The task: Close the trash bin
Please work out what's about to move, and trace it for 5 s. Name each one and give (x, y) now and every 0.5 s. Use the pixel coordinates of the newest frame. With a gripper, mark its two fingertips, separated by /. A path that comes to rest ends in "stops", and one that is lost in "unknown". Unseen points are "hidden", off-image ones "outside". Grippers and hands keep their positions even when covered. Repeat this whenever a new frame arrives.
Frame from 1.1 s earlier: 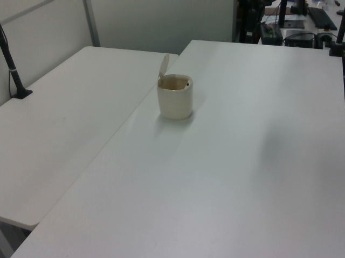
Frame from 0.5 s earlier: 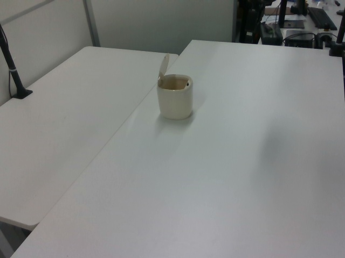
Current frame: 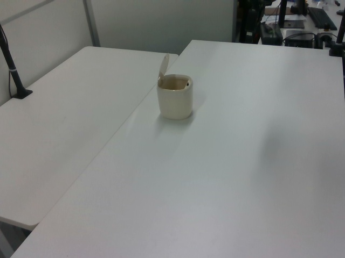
cream trash bin lid: (164, 66) (164, 66) (164, 66) (164, 66) (164, 66) (164, 66) (166, 68) (170, 73) (174, 79) (176, 82) (176, 82)
gripper: (254, 33)/(248, 43) (239, 43)/(234, 50) (196, 46)/(196, 46) (172, 45)/(171, 45) (159, 52)/(159, 52) (159, 53)/(158, 53) (163, 55)/(163, 55) (174, 63)/(174, 63) (181, 76)/(181, 76) (183, 82)/(183, 82) (186, 75)/(186, 75)

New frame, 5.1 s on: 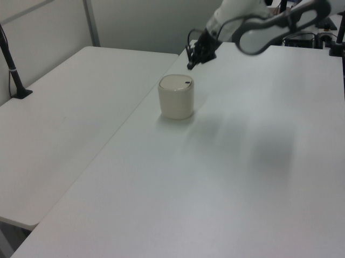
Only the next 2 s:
gripper: (189, 68)/(189, 68) (236, 40)/(220, 40) (261, 39)/(247, 47) (258, 28)/(251, 37) (256, 29)/(250, 38)

